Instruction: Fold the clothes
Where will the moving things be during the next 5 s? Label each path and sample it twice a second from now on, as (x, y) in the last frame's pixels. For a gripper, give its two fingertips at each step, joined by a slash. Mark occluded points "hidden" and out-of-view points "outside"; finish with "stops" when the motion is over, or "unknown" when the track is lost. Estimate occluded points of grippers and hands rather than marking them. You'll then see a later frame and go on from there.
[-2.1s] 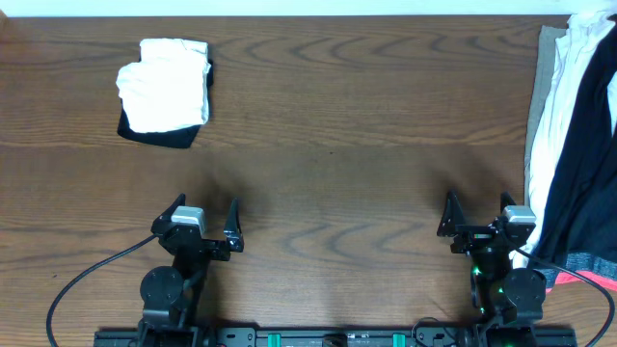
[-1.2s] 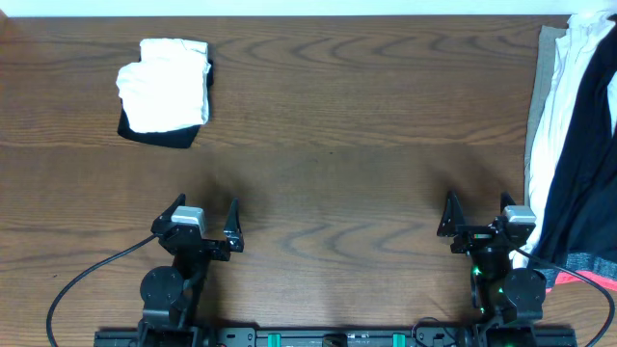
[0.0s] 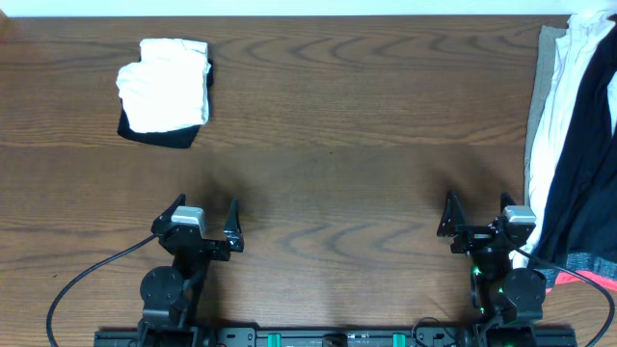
robot's right gripper: (451, 191)/(500, 194) (451, 191)/(500, 194) (451, 191)/(500, 194) (451, 191)/(500, 194) (448, 190)/(498, 189) (478, 193)/(535, 197) (486, 180)/(549, 188) (477, 195)/(534, 208) (518, 209)/(563, 245) (536, 237)/(564, 269) (524, 250)/(552, 278)

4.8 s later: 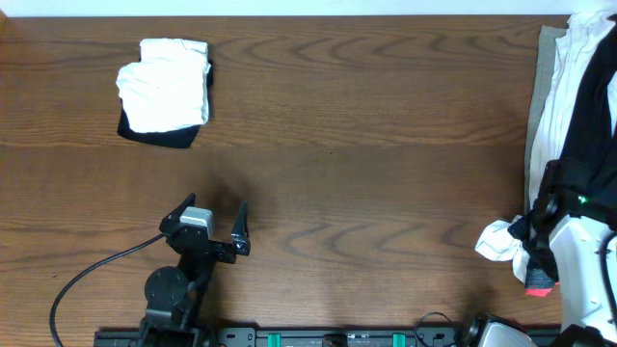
black leggings with red waistband: (585, 169) (585, 169) (585, 169) (585, 169) (585, 169) (590, 159) (583, 156) (509, 138) (423, 127) (418, 127) (417, 127)
robot's right gripper: (531, 241)/(559, 271) (531, 257)/(547, 273) (525, 254)/(553, 283) (527, 259)/(548, 279) (539, 270)/(539, 270) (570, 228)/(570, 228) (545, 174)/(545, 174) (399, 109)/(399, 109) (259, 98)/(278, 100) (284, 82)/(328, 78) (427, 95)/(477, 103)

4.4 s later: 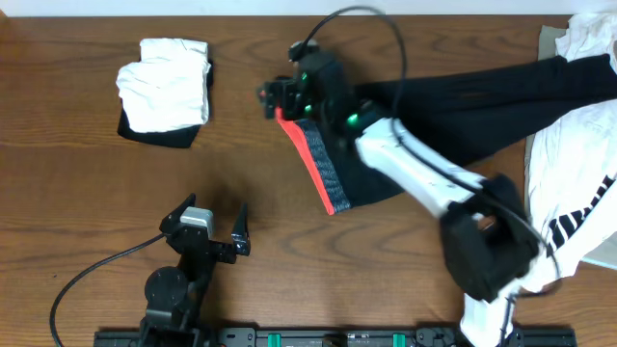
robot's left gripper: (197, 194)/(246, 203) (197, 194)/(246, 203) (208, 205)/(253, 211) (234, 169)/(283, 172) (289, 168)/(334, 175) (299, 184)/(343, 191) (288, 190)/(333, 197) stops
robot's right gripper: (263, 89)/(304, 85) (408, 87)/(459, 93) (462, 100)/(514, 111) (464, 101)/(516, 111) (464, 101)/(516, 111) (464, 100)/(516, 111) (495, 152)/(497, 153) (524, 183)/(524, 183) (527, 217)/(527, 217) (569, 234)/(569, 234) (575, 181)/(591, 202)

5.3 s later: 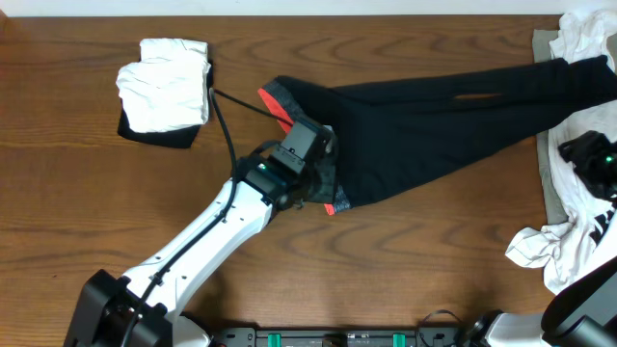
black leggings with red waistband: (415, 127) (415, 127) (415, 127) (415, 127) (408, 132) (391, 146) (383, 148) (374, 150) (368, 151) (366, 152) (357, 159)
robot's left gripper: (328, 181)/(330, 182) (338, 187)/(339, 187) (337, 192)/(338, 192) (337, 193)/(338, 193) (319, 204)/(320, 204) (272, 210)/(273, 210) (236, 223)/(237, 223) (243, 194)/(244, 194) (268, 204)/(268, 204) (272, 210)/(272, 210) (250, 223)/(251, 223)
robot's right gripper: (562, 146)/(579, 168) (532, 139)/(562, 174) stops

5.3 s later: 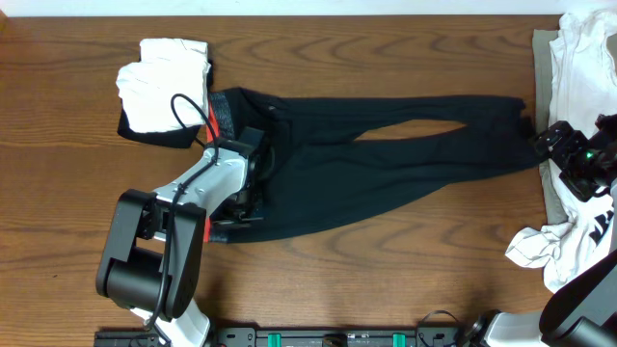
robot's left gripper: (235, 226)/(236, 226) (231, 205)/(233, 205) (226, 145)/(246, 141) (218, 143)/(262, 137) stops
robot's right gripper: (532, 139)/(561, 174) (532, 139)/(561, 174) (541, 123)/(572, 156) (518, 94)/(541, 106) (516, 92)/(531, 95) (510, 113)/(523, 116) (506, 120)/(516, 123) (504, 124)/(511, 126) (506, 119)/(518, 122) stops

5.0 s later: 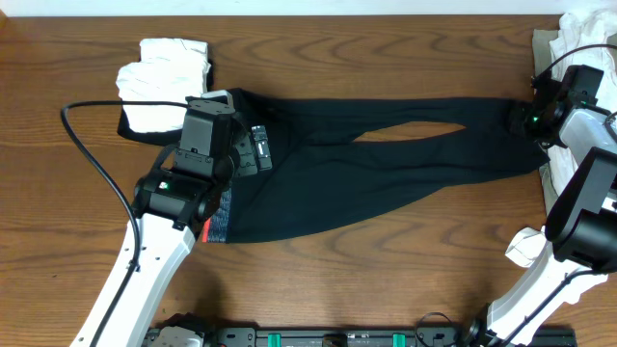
robot's right gripper: (507, 121)/(517, 124) (506, 121)/(518, 124) (505, 121)/(518, 126) (510, 124)/(512, 124) (507, 114)/(507, 114) (521, 83)/(521, 83) (523, 72)/(523, 72) (508, 64)/(520, 66) (514, 73)/(518, 74) (495, 85)/(495, 85) (485, 72)/(488, 72)

